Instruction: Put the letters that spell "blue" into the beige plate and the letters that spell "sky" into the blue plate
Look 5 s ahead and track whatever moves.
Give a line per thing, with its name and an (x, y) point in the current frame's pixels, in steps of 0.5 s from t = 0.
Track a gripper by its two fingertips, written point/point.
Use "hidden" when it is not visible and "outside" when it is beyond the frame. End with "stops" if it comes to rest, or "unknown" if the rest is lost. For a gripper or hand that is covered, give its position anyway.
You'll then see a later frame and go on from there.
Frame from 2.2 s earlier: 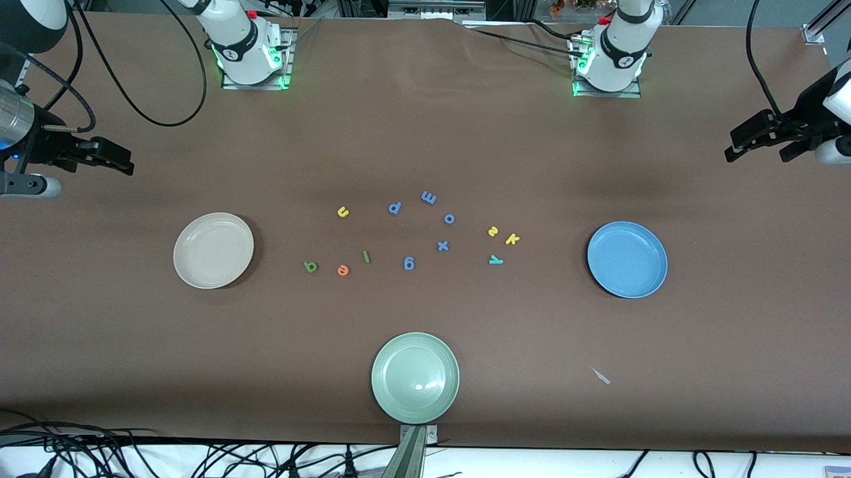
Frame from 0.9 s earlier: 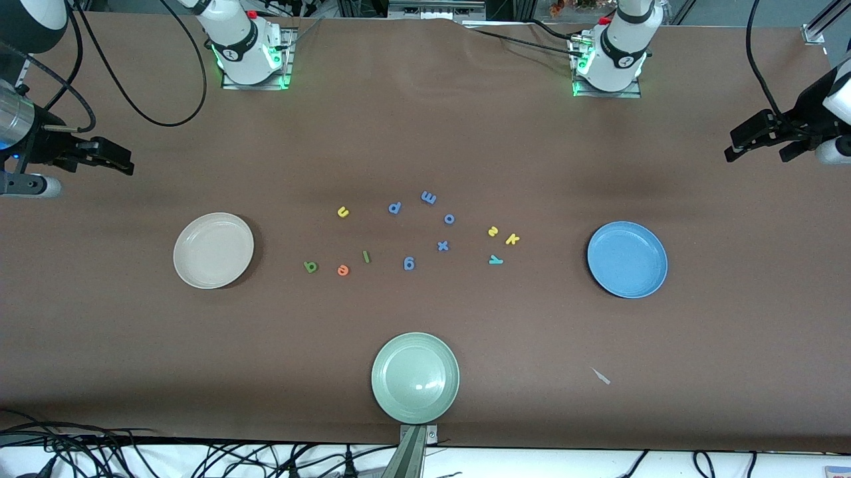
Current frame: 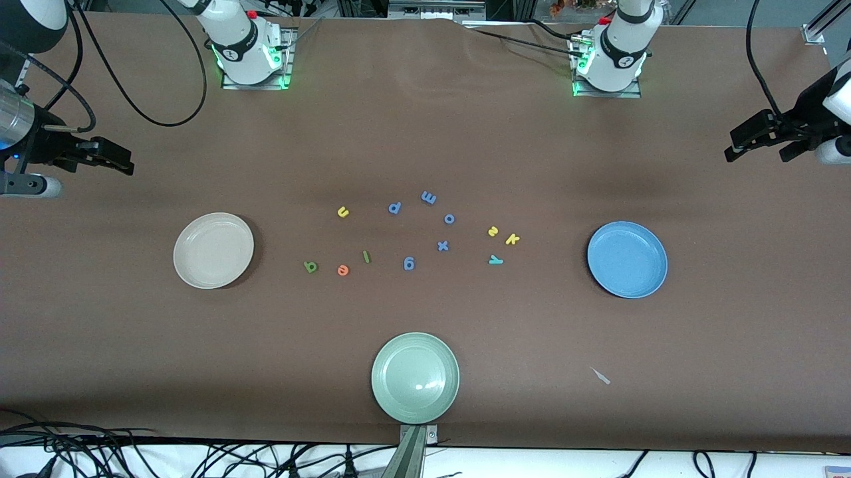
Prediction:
robot's left gripper: (728, 157)/(779, 156) (728, 157)/(779, 156) (728, 156)/(779, 156) (728, 156)/(779, 156) (728, 156)/(779, 156) (729, 156)/(780, 156) (688, 172)/(735, 174) (602, 213)/(644, 219) (528, 245)/(567, 247) (512, 258)/(546, 244) (492, 271)/(515, 245)
robot's right gripper: (79, 168)/(130, 170) (80, 169)/(131, 171) (94, 179)/(144, 180) (166, 205)/(213, 200) (227, 247)/(268, 239) (265, 265)/(302, 256) (283, 267)/(317, 257) (290, 270)/(323, 260) (296, 268)/(323, 260) (305, 267)/(314, 264) (301, 269)/(310, 267)

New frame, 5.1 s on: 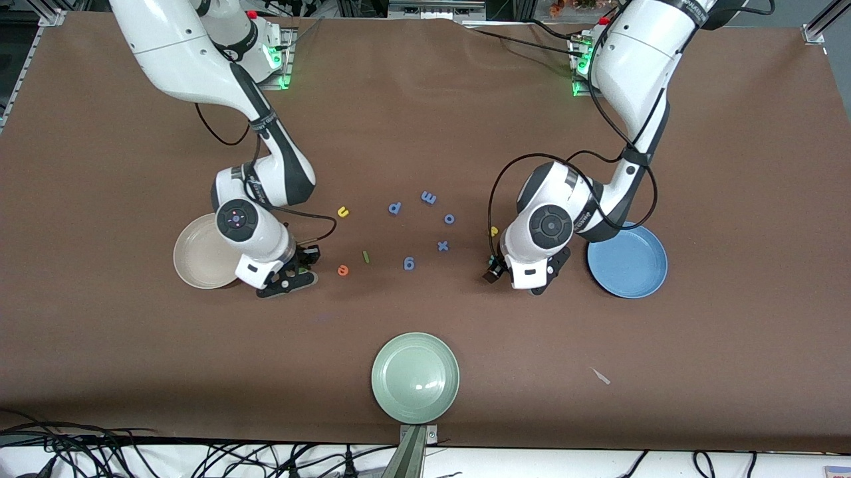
green letter b: (302, 268) (249, 267) (233, 263) hidden hidden hidden hidden (233, 263) (233, 263) hidden hidden
teal letter y: (495, 260) (495, 260) (495, 260) hidden hidden hidden hidden hidden (613, 252) hidden hidden
robot's left gripper: (490, 271)/(512, 244) (491, 277)/(505, 248) (491, 278)/(501, 250) (489, 269)/(495, 252) (489, 265)/(492, 256) (507, 265)/(511, 256) (571, 262)/(577, 254) (617, 258)/(625, 252) (612, 259)/(628, 247) (604, 259)/(637, 238) (607, 254)/(644, 233)
robot's right gripper: (297, 270)/(306, 267) (244, 264)/(254, 261) (219, 258)/(234, 253) (223, 262)/(258, 252) (269, 261)/(305, 255) (305, 262)/(340, 262) (320, 270)/(355, 272) (325, 269)/(355, 271) (335, 269)/(350, 270) (337, 271)/(348, 272) (285, 268)/(296, 266)

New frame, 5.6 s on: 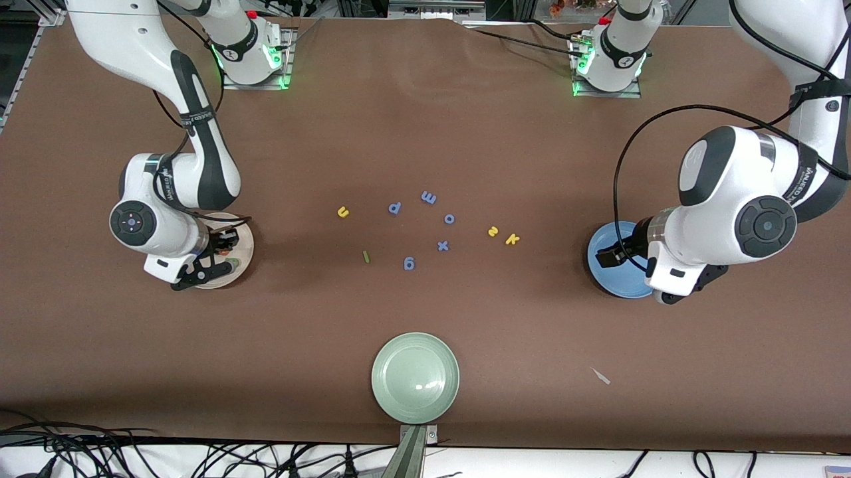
green letter l: (366, 256) (366, 256) (366, 256) (366, 256) (366, 256) hidden hidden hidden hidden (298, 271) (274, 265)
robot's left gripper: (602, 253)/(638, 232) (600, 253)/(637, 232) (551, 247)/(589, 234) (502, 237)/(540, 242) (503, 235)/(536, 248) (506, 233)/(532, 246) (507, 235)/(527, 246) (513, 242)/(521, 246) (554, 247)/(562, 251) (615, 257)/(623, 262) (603, 255)/(625, 271)
robot's right gripper: (218, 251)/(229, 248) (212, 254)/(241, 244) (266, 257)/(302, 247) (312, 257)/(347, 249) (337, 254)/(371, 247) (344, 254)/(376, 246) (354, 253)/(373, 249) (358, 254)/(370, 251) (362, 257)/(366, 256) (315, 263)/(318, 262) (251, 258)/(255, 257)

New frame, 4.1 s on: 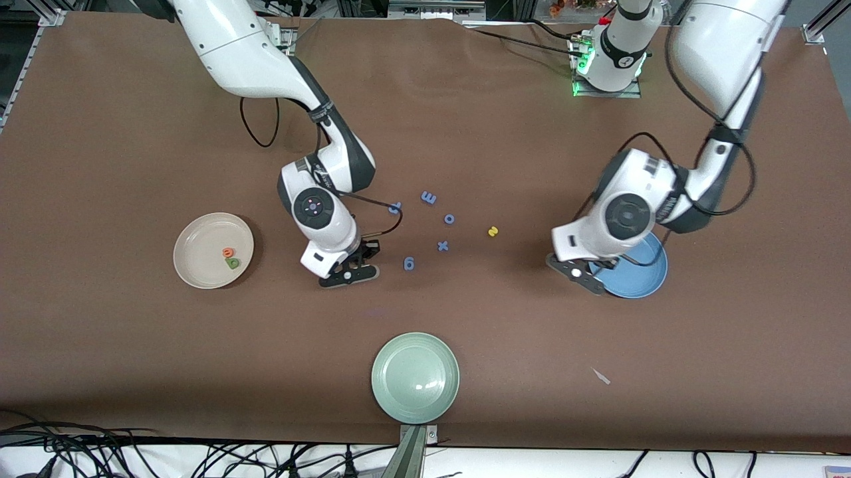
green letter l: hidden (298, 271) (264, 262) (235, 255) hidden (241, 254) stops
robot's left gripper: (577, 252)/(585, 257) (614, 258)/(624, 264) (592, 249)/(621, 268) (536, 232)/(574, 239) (488, 224)/(524, 219) (479, 229)/(512, 221) (485, 233)/(507, 228) (489, 232)/(498, 230) (525, 236)/(536, 235) (606, 248)/(617, 249) (619, 245)/(632, 247)
robot's right gripper: (357, 261)/(361, 261) (295, 263)/(298, 262) (233, 257)/(237, 256) (217, 252)/(229, 249) (237, 244)/(273, 243) (283, 226)/(317, 236) (317, 209)/(344, 230) (327, 206)/(350, 228) (329, 202)/(350, 223) (333, 204)/(349, 220) (340, 208)/(349, 216)

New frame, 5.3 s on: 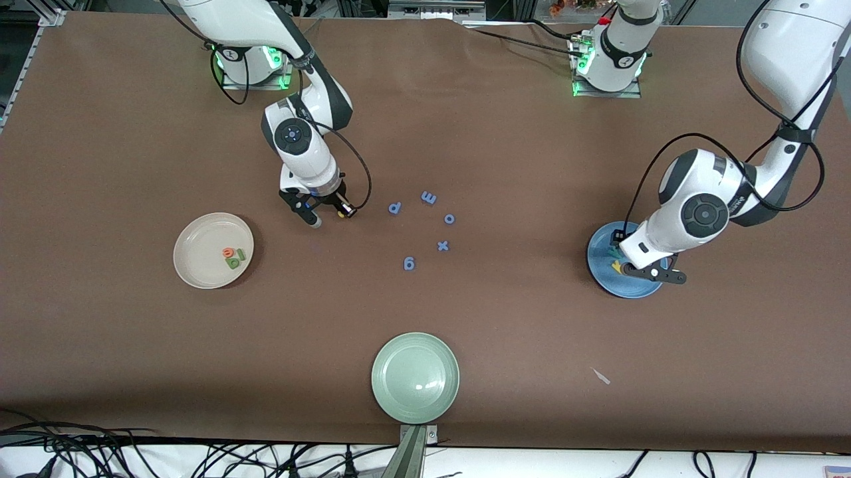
yellow letter u: (342, 212) (331, 218) (259, 226) (223, 238) (230, 238) stops
robot's left gripper: (620, 245)/(647, 250) (625, 235)/(668, 241) (666, 220)/(716, 222) (709, 200)/(764, 195) (688, 181)/(738, 177) (697, 174)/(749, 169) stops
robot's right gripper: (342, 210)/(348, 215) (329, 215)/(336, 220) (256, 222)/(265, 224) (219, 234)/(229, 235) (196, 231)/(234, 234) (188, 207)/(232, 208) (174, 194)/(221, 194) (126, 182)/(172, 184) (88, 157)/(135, 160) stops

